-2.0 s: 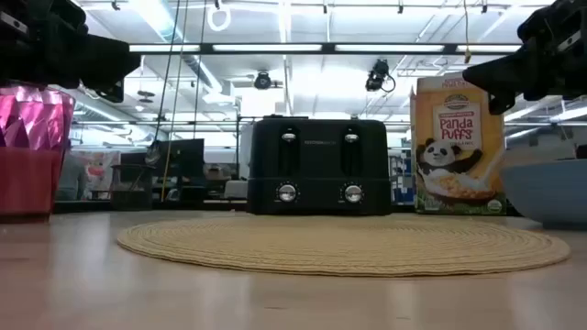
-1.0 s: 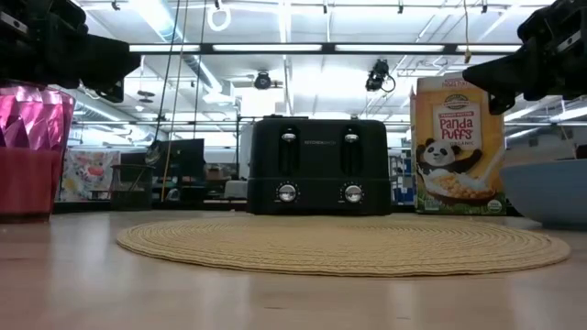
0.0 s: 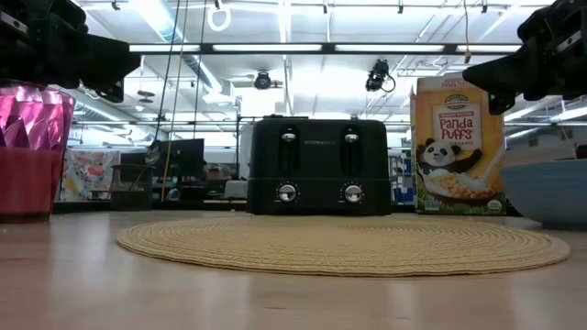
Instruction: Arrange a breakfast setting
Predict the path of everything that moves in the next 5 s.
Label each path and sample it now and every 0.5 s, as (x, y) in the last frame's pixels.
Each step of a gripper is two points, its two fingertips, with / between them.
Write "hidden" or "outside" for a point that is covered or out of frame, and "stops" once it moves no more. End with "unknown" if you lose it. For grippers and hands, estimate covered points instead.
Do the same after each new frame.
blue bowl: (571, 193) (571, 193) (571, 193) (571, 193) (571, 193) (571, 193) (571, 193) (571, 193) (571, 193) (528, 156) (413, 105)
robot's left gripper: (142, 61)/(129, 50) (142, 57)/(129, 46) (146, 14)/outside outside outside outside outside outside outside outside outside
robot's right gripper: (460, 76)/(459, 77) (460, 76)/(459, 77) (460, 76)/(459, 77) (461, 75)/(459, 77) (460, 47)/(459, 49) outside (438, 1)/(438, 3) (506, 112)/(521, 116) (529, 181)/(543, 178) (541, 180)/(543, 180) (445, 42)/(443, 42)

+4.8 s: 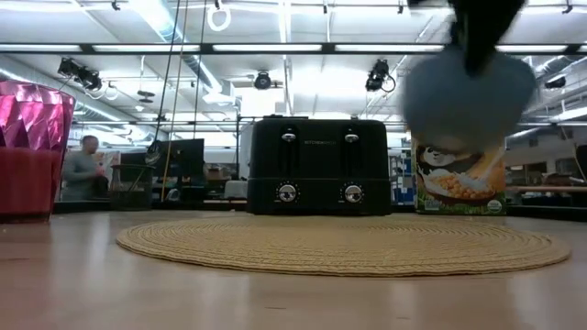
blue bowl: (469, 101) (328, 111) (328, 161) (331, 184) stops
Panda Puffs cereal box: (459, 144) (459, 144) (459, 144) (459, 144) (459, 144) (459, 144) (459, 144) (459, 144) (459, 144) (464, 142) (463, 119)
robot's right gripper: (471, 75)/(471, 76) (390, 127)/(388, 127) (391, 183)/(389, 182) (405, 188)/(391, 185) (412, 168)/(390, 165) (387, 34)/(381, 39) (412, 26)/(420, 32) (439, 66)/(442, 67) (433, 98)/(434, 101) (448, 115)/(448, 116) (458, 89)/(458, 89)

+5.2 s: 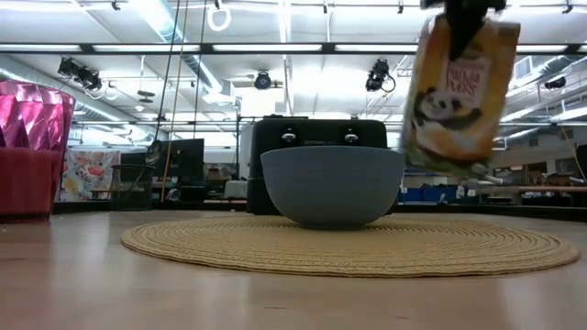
Panda Puffs cereal box: (458, 98) (450, 66) (431, 63) (425, 58) (415, 44) (403, 23) hidden hidden hidden hidden hidden
robot's left gripper: outside outside (390, 15)/outside (396, 47)/(424, 20) (398, 56)/(419, 35) (382, 37)/(397, 23) outside outside outside outside outside
robot's right gripper: (451, 61)/(451, 61) (446, 9)/(446, 9) outside outside outside outside outside outside outside outside outside

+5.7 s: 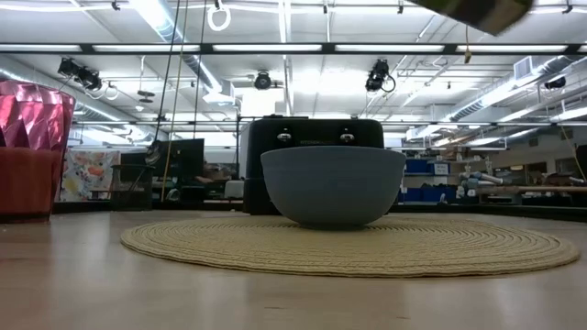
Panda Puffs cereal box: (440, 0) (452, 21) (447, 44) (433, 58) (440, 68) (447, 65) (451, 70) (455, 76) (456, 47) (466, 16) (470, 0)
golden cereal puffs: hidden hidden (348, 127) (334, 136) (345, 143) (353, 140) (354, 144) hidden (353, 134) (356, 128) hidden
robot's right gripper: outside outside/(506, 13) (511, 8)/(478, 33) (496, 18)/(469, 39) (500, 24)/(474, 45) (508, 22)/(482, 42) (513, 28)/(485, 48) (512, 30)/(483, 51) (519, 4)/(488, 29) outside/(507, 13) outside

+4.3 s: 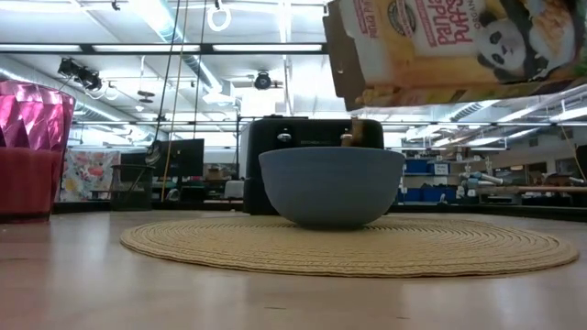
Panda Puffs cereal box: (463, 27) (470, 0) hidden hidden hidden hidden hidden hidden hidden hidden hidden
robot's right gripper: outside/(500, 20) outside outside outside outside outside outside outside outside outside outside

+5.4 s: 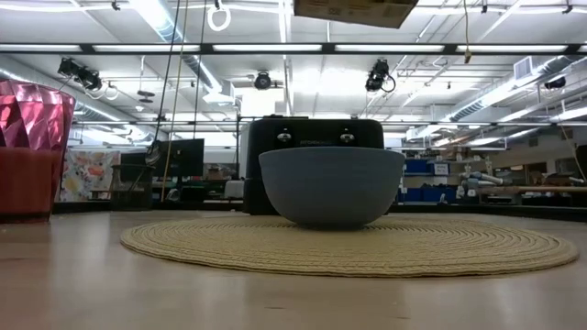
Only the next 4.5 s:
Panda Puffs cereal box: (358, 0) (357, 0) (383, 3) (435, 27) (452, 78) (470, 129) (470, 141) (468, 144) stops
robot's left gripper: outside outside outside outside outside outside outside outside outside (194, 32)/(212, 16)
robot's right gripper: outside outside outside (444, 43)/(447, 44) (471, 112)/(474, 112) (476, 138)/(480, 139) (454, 144)/(473, 146) (464, 130)/(491, 133) (455, 82)/(478, 89) (453, 65)/(473, 75)

